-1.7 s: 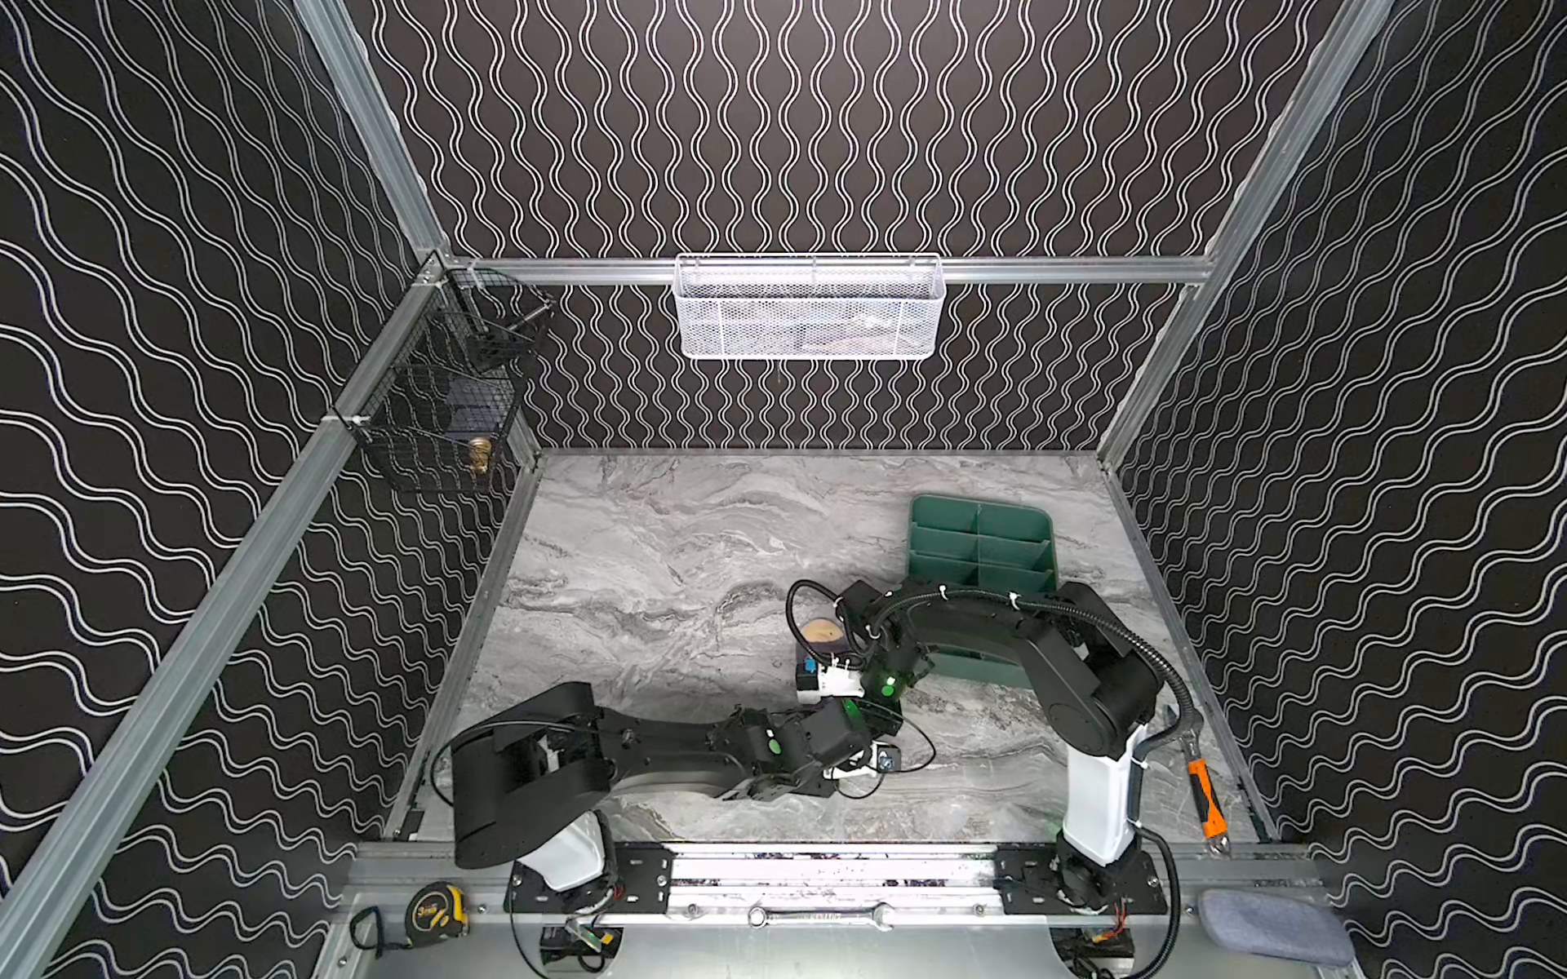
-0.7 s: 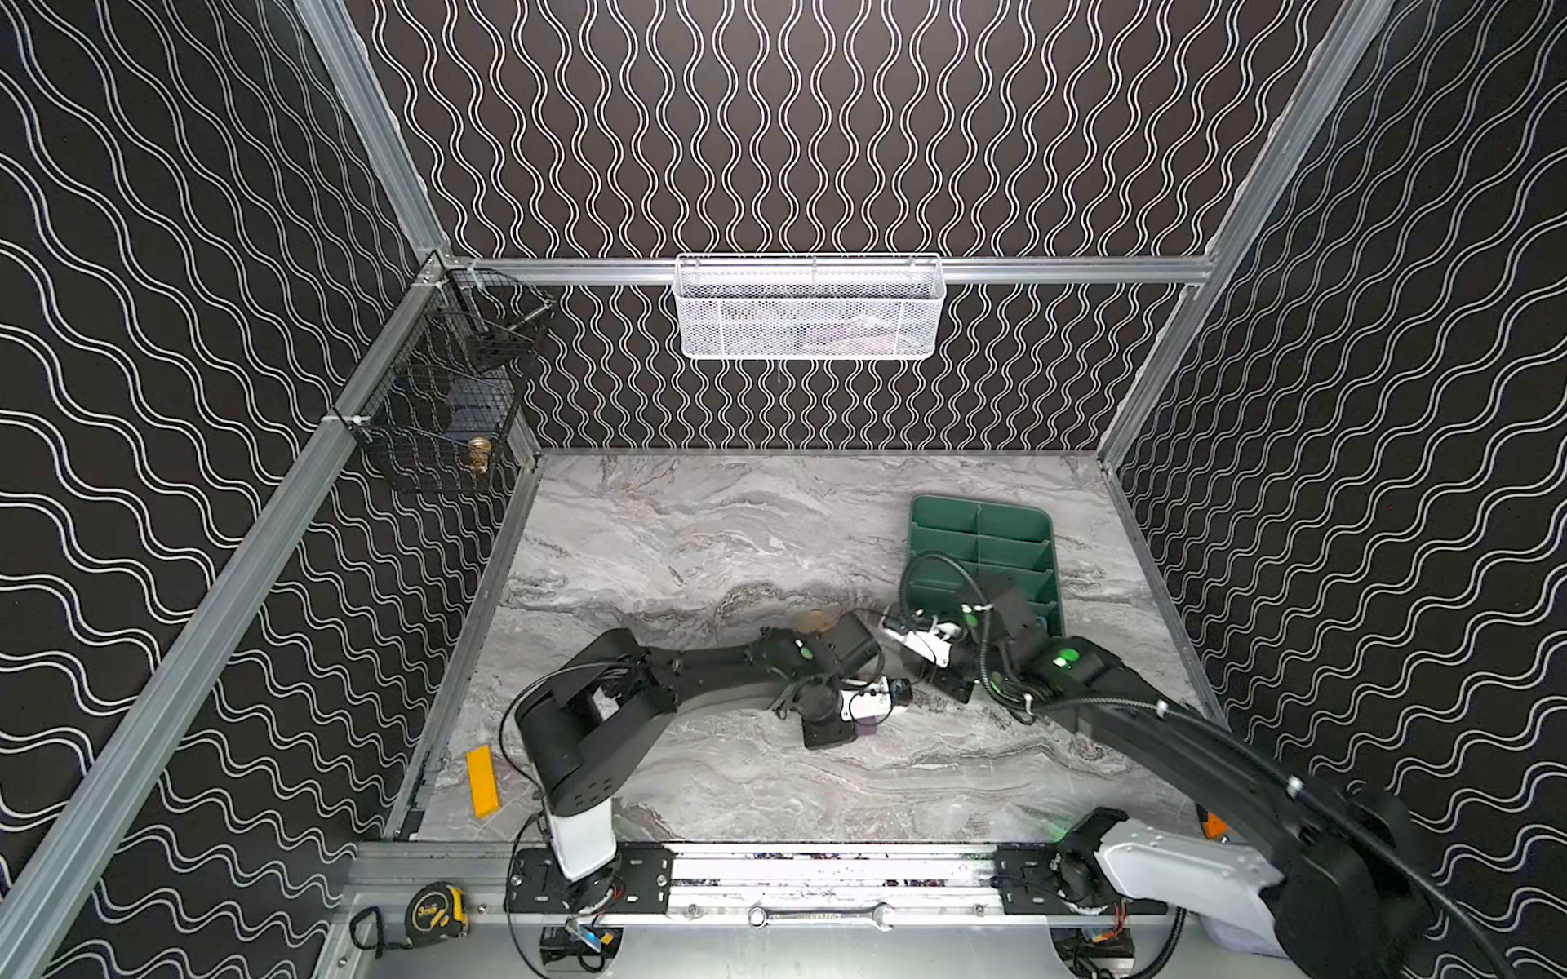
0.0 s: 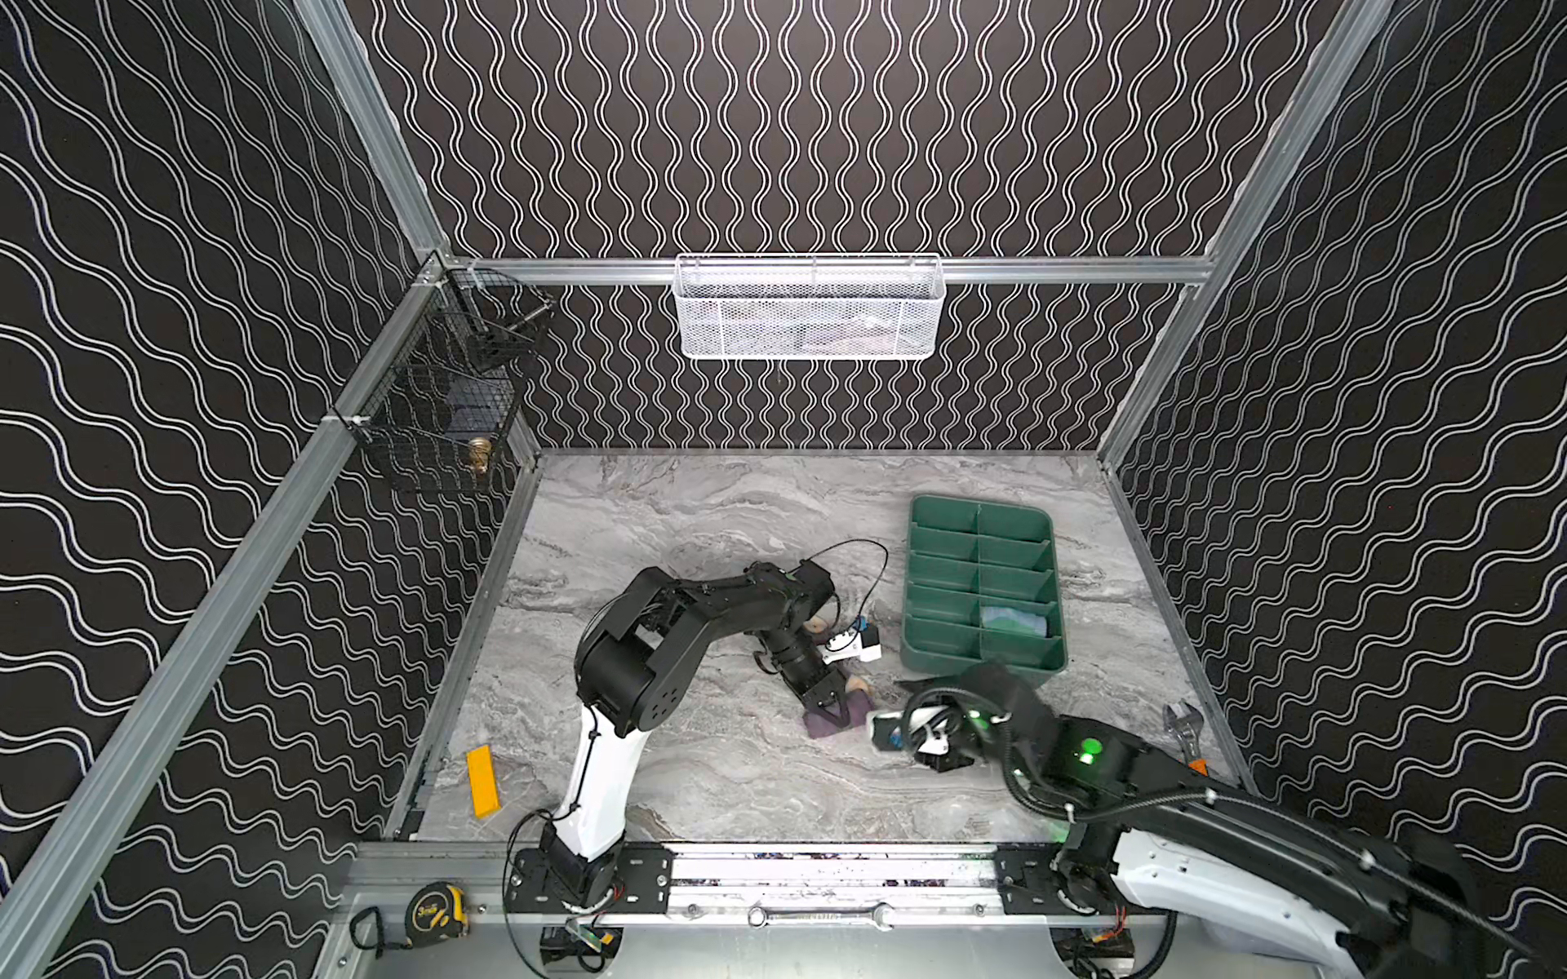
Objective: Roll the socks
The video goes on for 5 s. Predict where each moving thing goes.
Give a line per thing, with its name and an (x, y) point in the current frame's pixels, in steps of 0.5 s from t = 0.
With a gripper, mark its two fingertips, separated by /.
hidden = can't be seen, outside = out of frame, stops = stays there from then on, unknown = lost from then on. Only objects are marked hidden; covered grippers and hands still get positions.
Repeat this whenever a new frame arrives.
robot's left gripper: (840, 725)/(843, 727) (837, 721)/(840, 723) (831, 718)/(833, 720) (839, 727)/(841, 729) (839, 728)/(841, 730) (829, 725)/(832, 727) (816, 657)/(830, 680) (723, 556)/(755, 607) (828, 678)/(818, 742) (834, 727)/(835, 783) (836, 729)/(838, 755)
robot's right gripper: (896, 720)/(896, 683) (849, 739)/(838, 706) (837, 736)/(829, 704) (861, 736)/(855, 699) (851, 726)/(843, 690) (844, 723)/(843, 718) (850, 736)/(849, 730) (851, 750)/(850, 745) stops

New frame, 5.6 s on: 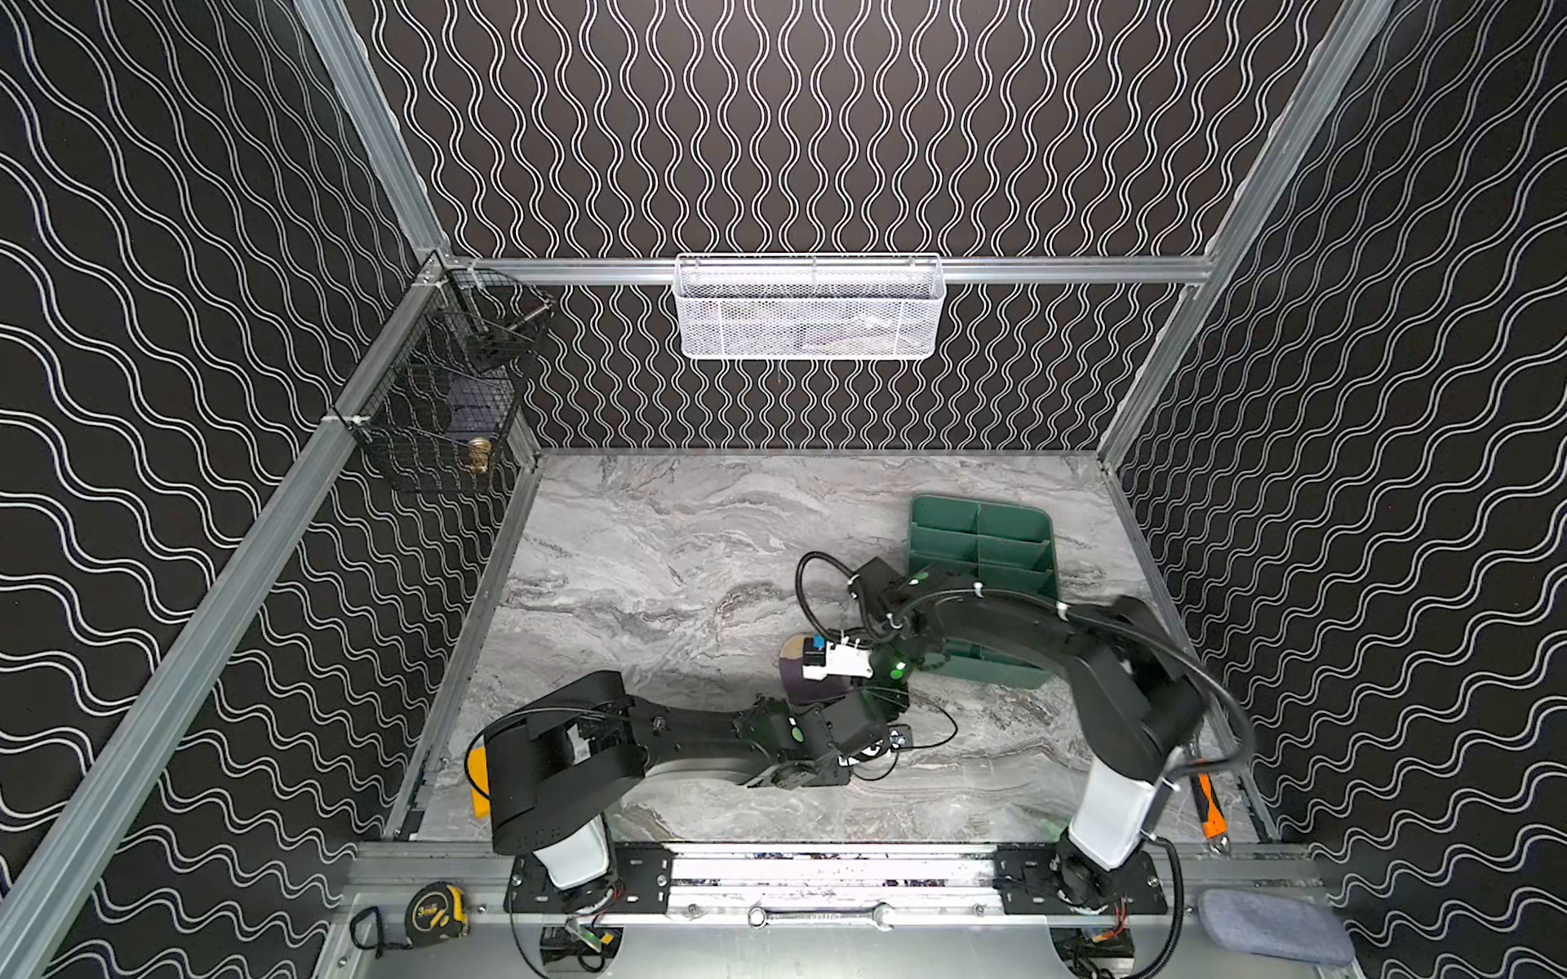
purple sock with tan toe: (810, 680) (820, 698) (830, 716) (828, 724) (828, 724) (828, 724) (824, 726) (813, 731) (809, 725) (815, 716) (827, 711)
robot's left gripper: (837, 736)/(838, 741) (831, 728)/(831, 734) (830, 739)/(830, 745) (829, 738)/(830, 743) (829, 739)/(831, 743) (830, 738)/(832, 742) (824, 706)/(832, 726) (797, 662)/(801, 666) (792, 636)/(800, 643) (780, 705)/(787, 708) (825, 677)/(829, 679)
robot's right gripper: (854, 729)/(852, 706) (940, 619)/(964, 592) (986, 544)/(1059, 524) (917, 706)/(933, 642) (868, 751)/(854, 703) (849, 733)/(843, 717) (857, 739)/(855, 733) stops

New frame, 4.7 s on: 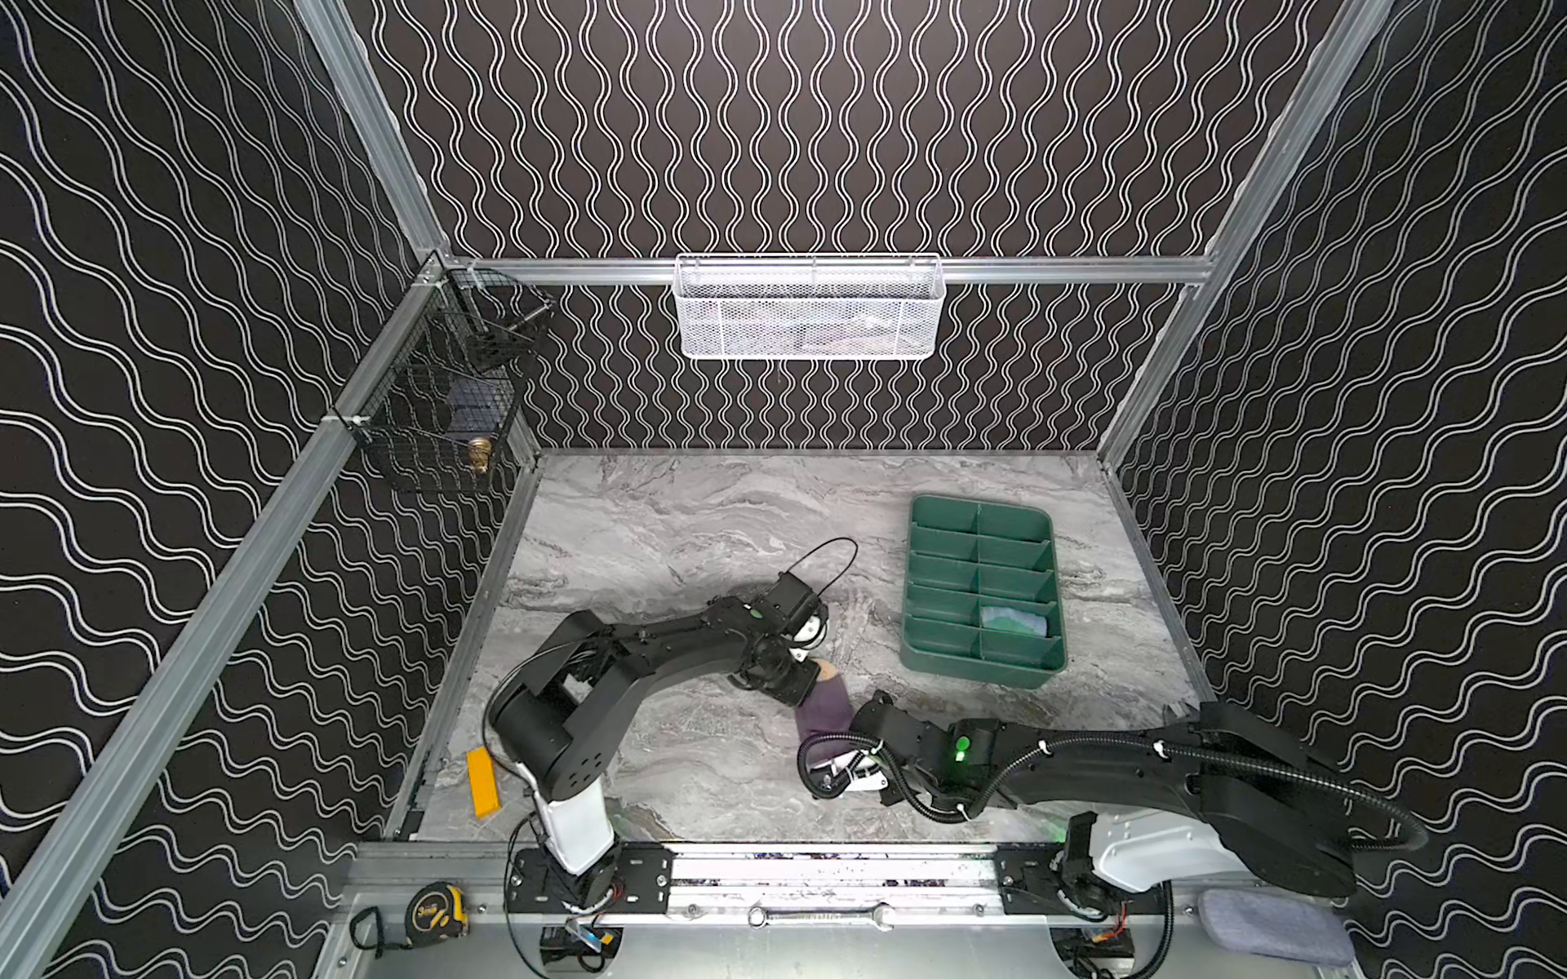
robot's left gripper: (800, 695)/(806, 697) (825, 676)/(829, 678) (808, 663)/(829, 678) (775, 569)/(811, 596) (767, 562)/(785, 630) (818, 756)/(805, 812) (812, 725)/(810, 766) (814, 743)/(814, 745) (827, 730)/(827, 735) stops
robot's right gripper: (861, 749)/(859, 743) (851, 749)/(849, 743) (853, 762)/(851, 756) (852, 760)/(851, 754) (851, 757)/(850, 752) (850, 758)/(849, 753) (848, 758)/(848, 753) (848, 757)/(848, 752) (878, 708)/(884, 670) (926, 590)/(961, 556) (901, 733)/(896, 690)

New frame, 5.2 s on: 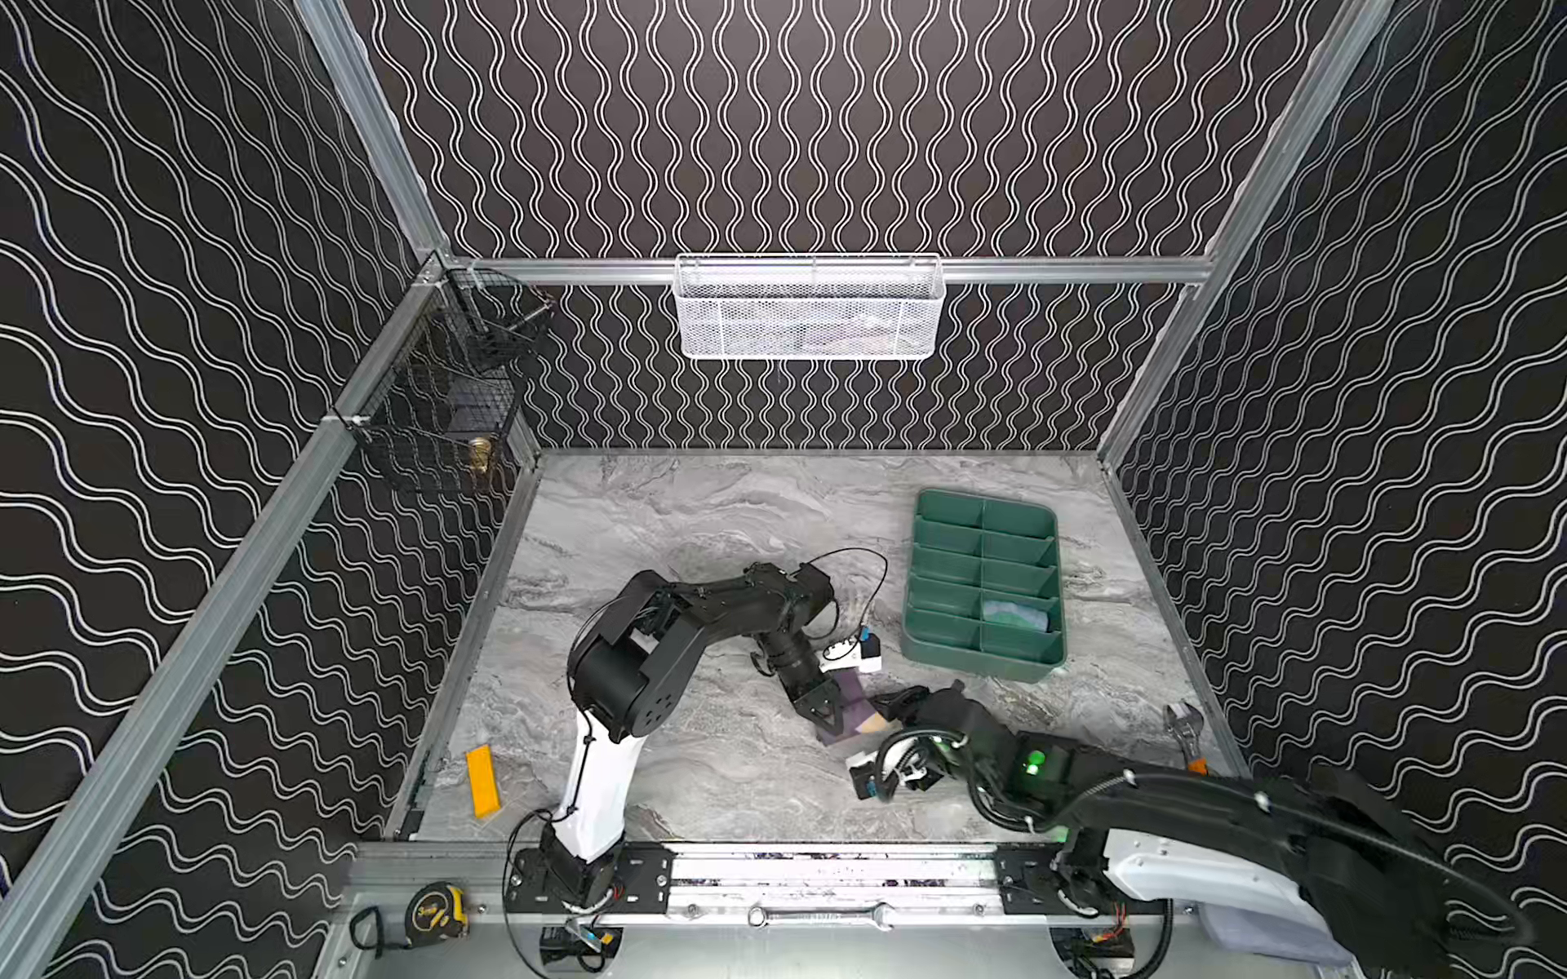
purple sock with tan toe: (850, 707) (840, 715) (831, 712) (825, 737) (830, 728) (834, 729) (838, 729) hidden hidden hidden (832, 702)
robot's left gripper: (834, 734)/(835, 736) (829, 742)/(831, 744) (781, 687)/(789, 697) (725, 601)/(743, 617) (752, 569)/(771, 616) (796, 715)/(795, 762) (826, 718)/(828, 758) (829, 740)/(829, 744) (834, 728)/(835, 734) (822, 722)/(824, 728) (822, 719)/(825, 723)
robot's right gripper: (883, 739)/(870, 699) (847, 726)/(846, 724) (856, 750)/(853, 743) (844, 756)/(841, 748) (838, 751)/(838, 745) (838, 749)/(838, 744) (838, 747)/(838, 743) (841, 745)/(841, 740) (842, 695)/(842, 664) (929, 585)/(955, 557) (891, 740)/(888, 699)

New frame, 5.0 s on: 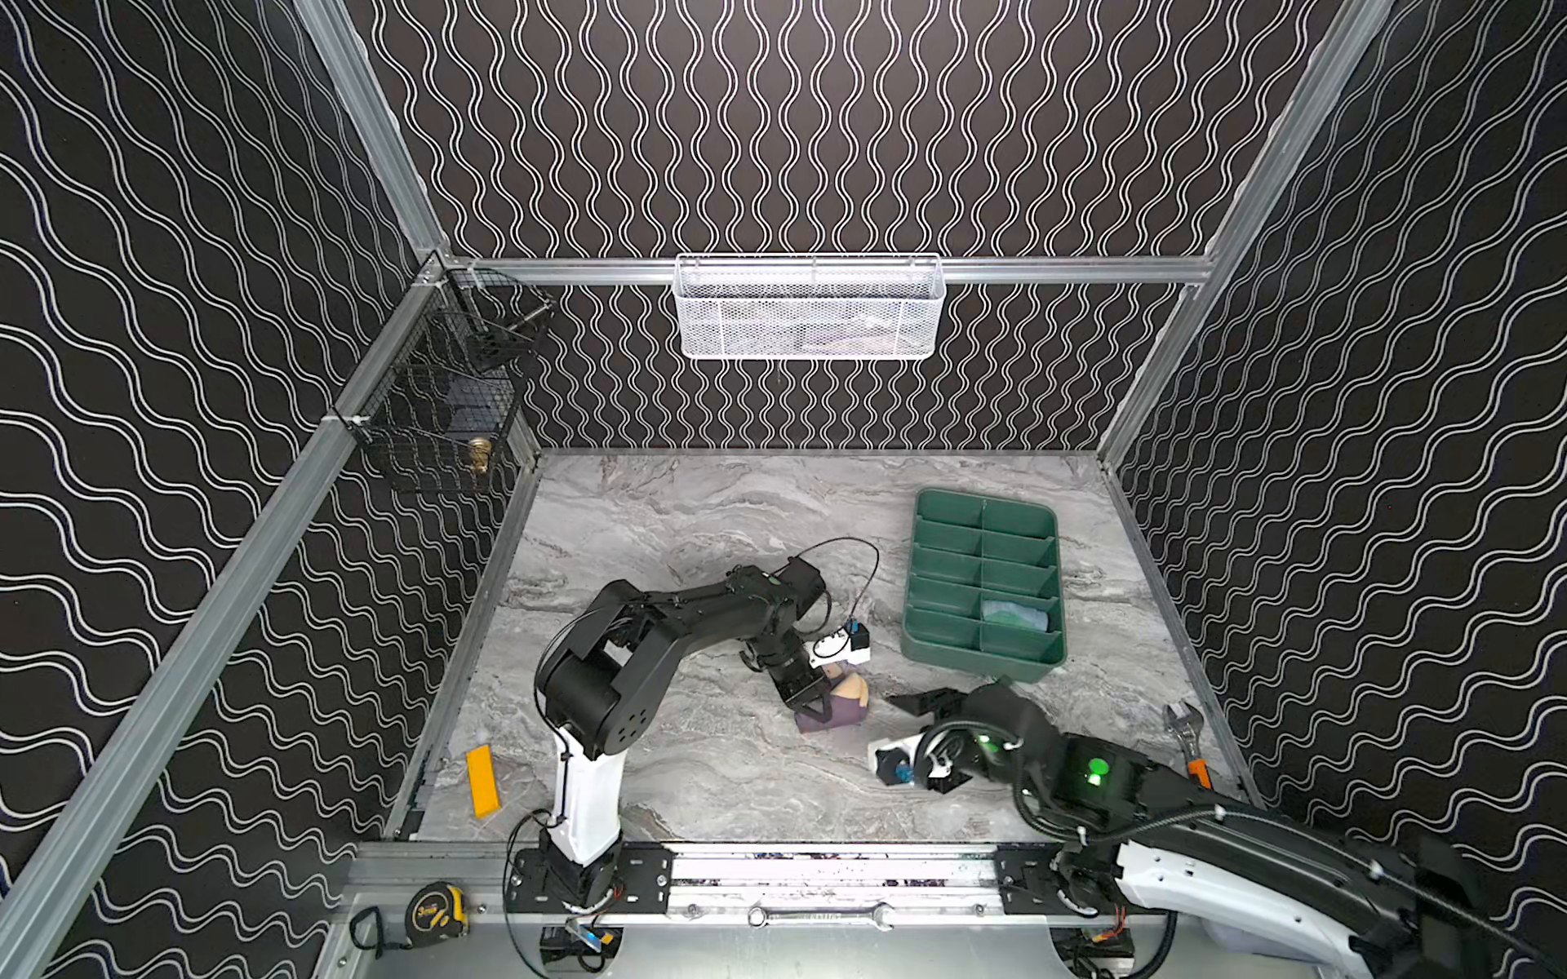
purple sock with tan toe: (832, 702) (830, 704) (826, 708) (822, 724) (820, 740) (820, 732) hidden hidden hidden (862, 718) (862, 729)
robot's left gripper: (822, 719)/(825, 723) (825, 723)/(828, 726) (821, 722)/(824, 725) (792, 652)/(802, 672) (699, 532)/(734, 569) (793, 679)/(798, 729) (812, 725)/(816, 762) (816, 744)/(816, 745) (834, 731)/(835, 740) (845, 729)/(847, 736) (840, 758)/(843, 761)
robot's right gripper: (891, 740)/(888, 699) (850, 731)/(838, 698) (838, 713)/(837, 710) (845, 744)/(842, 735) (844, 757)/(842, 748) (838, 744)/(837, 737) (838, 744)/(837, 737) (838, 740)/(837, 734) (873, 675)/(876, 642) (942, 603)/(970, 570) (886, 772)/(877, 734)

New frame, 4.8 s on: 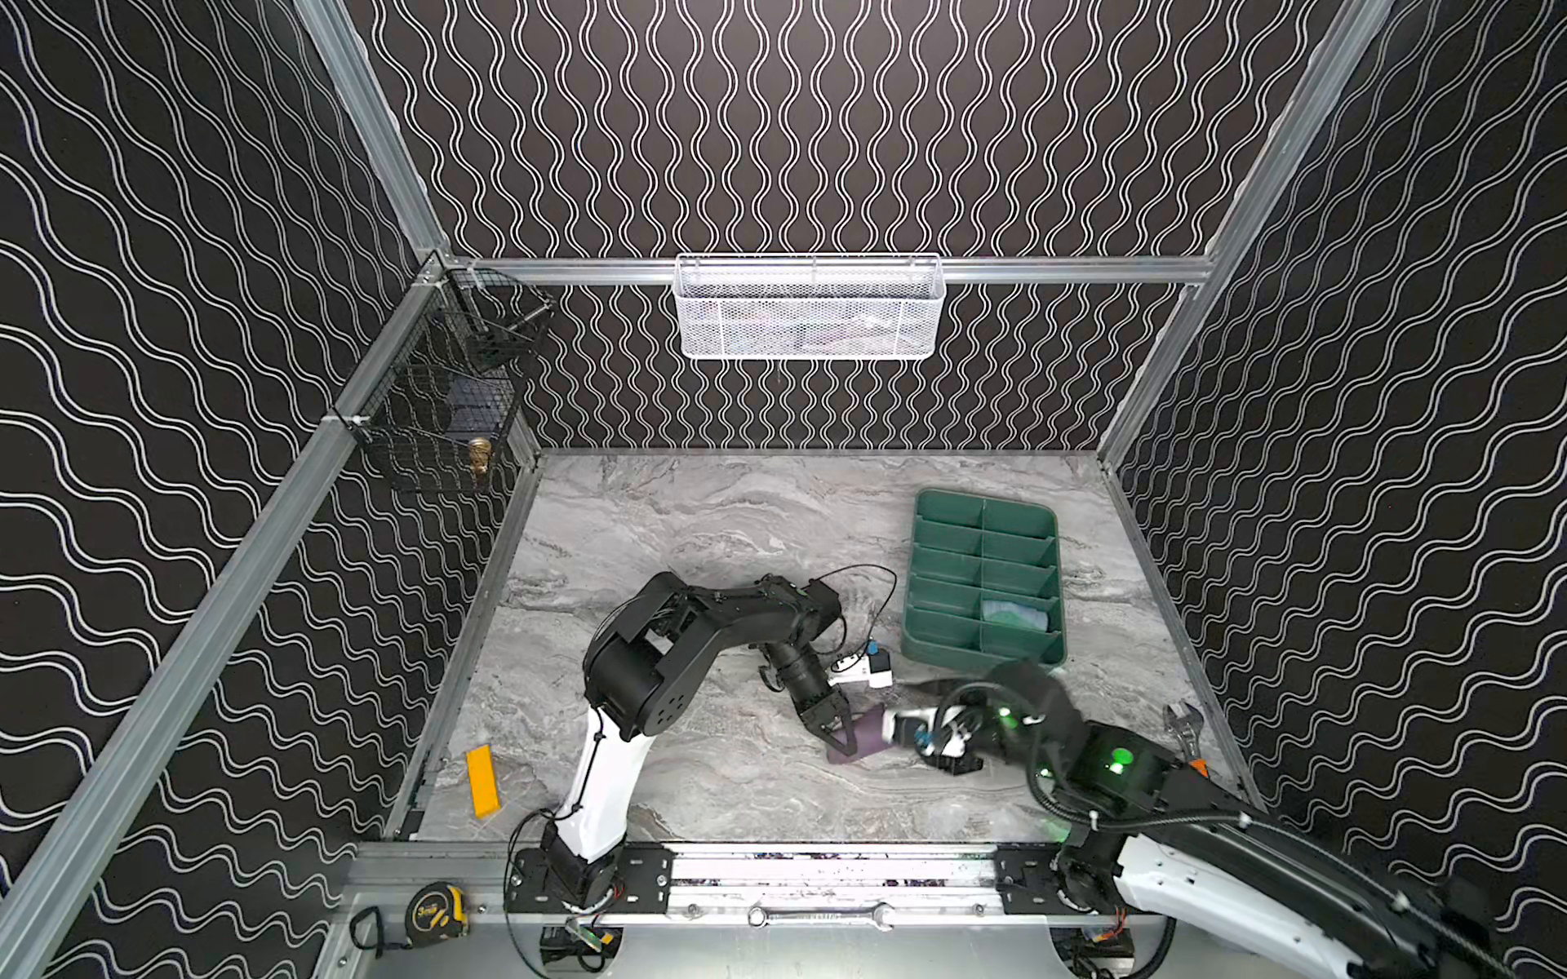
purple sock with tan toe: (862, 729) hidden hidden (832, 739) (843, 725) (845, 717) (837, 704) (873, 603) (938, 563) (927, 583) (912, 588)
robot's left gripper: (847, 752)/(849, 755) (840, 759)/(842, 763) (813, 719)/(821, 736) (716, 536)/(738, 569) (811, 668)/(812, 705) (818, 711)/(819, 756) (822, 645)/(833, 690) (757, 595)/(783, 645) (767, 604)/(791, 656) (759, 607)/(785, 658) (750, 612)/(776, 662)
robot's right gripper: (899, 726)/(901, 686) (864, 761)/(857, 732) (842, 744)/(840, 737) (846, 748)/(845, 741) (846, 728)/(846, 721) (844, 726)/(844, 720) (843, 717)/(843, 712) (880, 605)/(880, 598) (960, 560)/(963, 554) (950, 597)/(951, 591) (924, 607)/(924, 601)

